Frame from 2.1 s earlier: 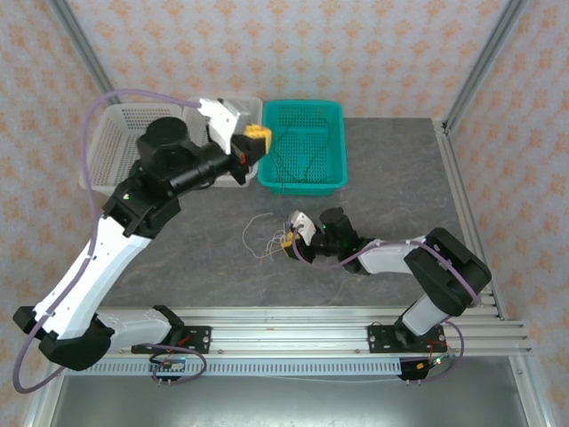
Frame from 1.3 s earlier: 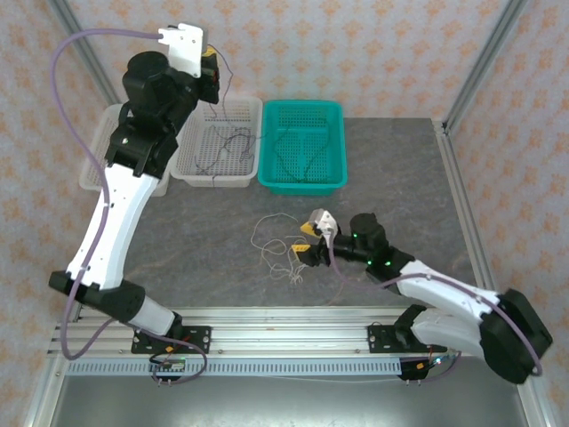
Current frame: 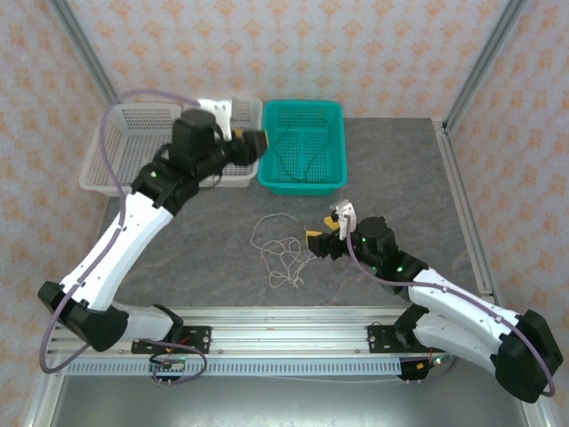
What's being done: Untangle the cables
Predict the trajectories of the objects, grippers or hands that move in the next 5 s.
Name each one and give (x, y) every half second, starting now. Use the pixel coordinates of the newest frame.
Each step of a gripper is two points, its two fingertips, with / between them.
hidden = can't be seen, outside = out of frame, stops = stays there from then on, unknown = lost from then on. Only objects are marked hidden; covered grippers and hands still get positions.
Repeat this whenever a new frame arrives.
white cable: (276, 242) (276, 242) (277, 240) (282, 232) (298, 201) (287, 158) (256, 124) (252, 114) (258, 95) (256, 107) (251, 169)
white cable: (287, 261) (287, 261) (287, 261) (287, 261) (288, 262) (288, 254) (288, 244) (289, 244) (293, 243) stops
white cable: (294, 262) (294, 262) (294, 262) (295, 262) (297, 262) (296, 256) (292, 249) (297, 247) (305, 244) stops
robot's left gripper: (241, 133)/(262, 134) (242, 236)/(253, 232) (250, 236)/(256, 234) (262, 218)/(262, 218) (286, 186)/(286, 186) (288, 121)/(288, 121) (211, 26)/(211, 26) (212, 7)/(212, 7) (231, 33)/(231, 33) (227, 48)/(227, 48) (228, 112)/(228, 112)
robot's right gripper: (308, 232)/(325, 221) (308, 234)/(325, 223) (312, 234)/(329, 222) (304, 243)/(320, 228) (279, 228)/(296, 207) (276, 231)/(285, 220) (287, 247)/(295, 239) (295, 241)/(315, 217) (264, 184)/(285, 155) (266, 110)/(280, 102) (278, 84)/(278, 84)

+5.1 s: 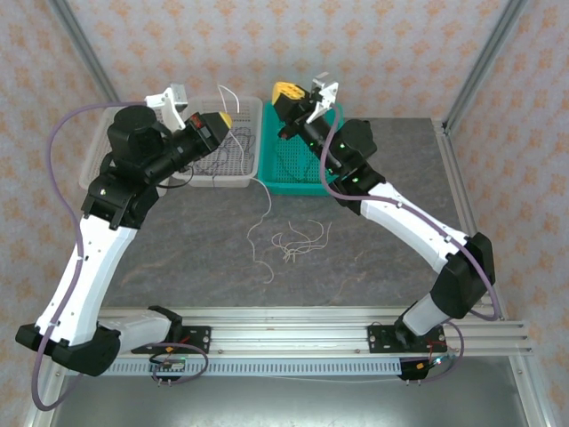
white cable: (250, 183) (254, 180) (259, 178) (260, 179) (252, 200) (243, 210) (237, 174) (213, 146) (166, 136) (131, 147) (137, 155)
robot's left gripper: (228, 118)/(228, 118) (227, 119)/(227, 119) (207, 111)/(207, 111) (198, 181)/(215, 173) (219, 156)/(240, 173) (275, 160)/(280, 167) (259, 141)/(259, 141) (191, 67)/(191, 67) (111, 47)/(111, 47) (110, 97)/(125, 94) (140, 83)/(167, 75)
robot's right gripper: (276, 86)/(276, 86) (256, 185)/(271, 153) (264, 184)/(264, 184) (271, 155)/(272, 155) (268, 165)/(268, 165) (267, 168)/(267, 167) (265, 186)/(277, 163) (290, 184)/(316, 157) (293, 183)/(320, 159) (294, 183)/(322, 161) (304, 191)/(334, 180)

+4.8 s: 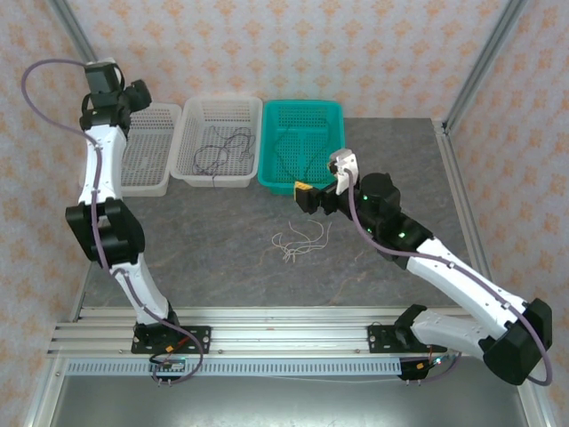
white cable: (294, 243) (294, 243) (294, 243) (293, 241) (289, 244) (285, 247) (285, 247) (284, 244) (280, 235) (276, 230) (263, 222)
white cable: (307, 243) (307, 243) (307, 243) (303, 246) (298, 250) (295, 252) (295, 252) (294, 249) (292, 243) (290, 239) (282, 236)
robot's left gripper: (115, 98)/(138, 89) (226, 159)/(249, 157) (262, 231)/(276, 230) (280, 237)/(280, 237) (262, 248)/(277, 248) (270, 210)/(283, 205) (272, 223)/(283, 214) (273, 222)/(274, 222) (277, 199)/(278, 199) (277, 198)/(277, 198) (244, 181)/(244, 181)
robot's right gripper: (298, 183)/(328, 166) (319, 216)/(349, 211) (328, 226)/(357, 226) (322, 229)/(349, 228) (310, 230)/(333, 229) (310, 230)/(334, 228) (316, 230)/(341, 229) (318, 229)/(343, 228) (288, 230)/(309, 217) (278, 216)/(280, 214) (298, 238)/(299, 237)

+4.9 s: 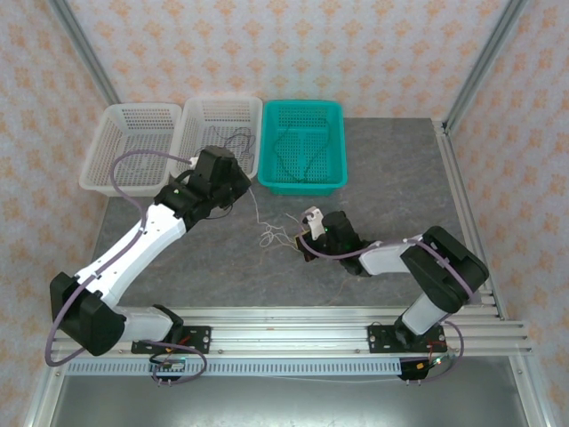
white cable: (265, 222) (256, 222) (261, 206) (223, 127) (182, 120) (221, 132) (208, 131) (221, 124) (226, 128) (183, 105) (140, 117)
white cable: (285, 236) (269, 238) (271, 231) (245, 164) (189, 151) (253, 173) (217, 175) (244, 176) (245, 215) (235, 250) (235, 251)
robot's left gripper: (244, 180)/(244, 180) (250, 182)/(250, 182) (260, 161)/(260, 161) (184, 60)/(184, 60) (171, 34)/(171, 34) (185, 58)/(185, 58) (201, 58)/(201, 58) (201, 57)/(201, 57) (203, 57)/(203, 57) outside (81, 2)/(81, 2)
robot's right gripper: (296, 238)/(297, 238) (286, 226)/(306, 206) (251, 219)/(256, 212) (263, 237)/(266, 233) (263, 233)/(273, 222) (239, 168)/(255, 146) (233, 160)/(241, 145) (225, 155)/(226, 151) (237, 187)/(238, 185) (264, 254)/(265, 251) (273, 234)/(283, 215)

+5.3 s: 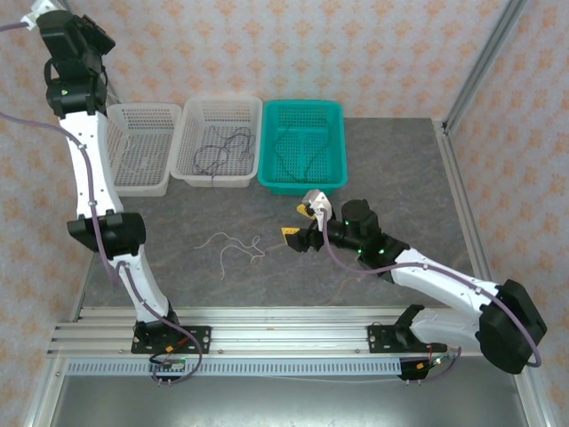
white cable: (123, 138) (126, 144) (130, 151) (133, 157) stops
white cable: (235, 251) (235, 251) (235, 251) (235, 251) (201, 215) (168, 179) (151, 162) (145, 158) (139, 154) stops
robot's left gripper: (84, 26)/(84, 26) (118, 94)/(131, 78) (212, 183)/(231, 177) (246, 252)/(265, 251) (259, 253)/(260, 253) (192, 155)/(193, 155) (143, 119)/(143, 118) (117, 119)/(137, 108) (158, 141)/(191, 132) (161, 219)/(194, 215) (173, 202)/(204, 200)
robot's right gripper: (283, 229)/(298, 210) (290, 224)/(307, 206) (292, 223)/(310, 204) (301, 229)/(320, 211) (304, 239)/(321, 220) (294, 257)/(304, 234) (277, 216)/(294, 193) (266, 185)/(286, 163) (339, 180)/(369, 176) (391, 203)/(421, 212) (388, 197)/(417, 206)

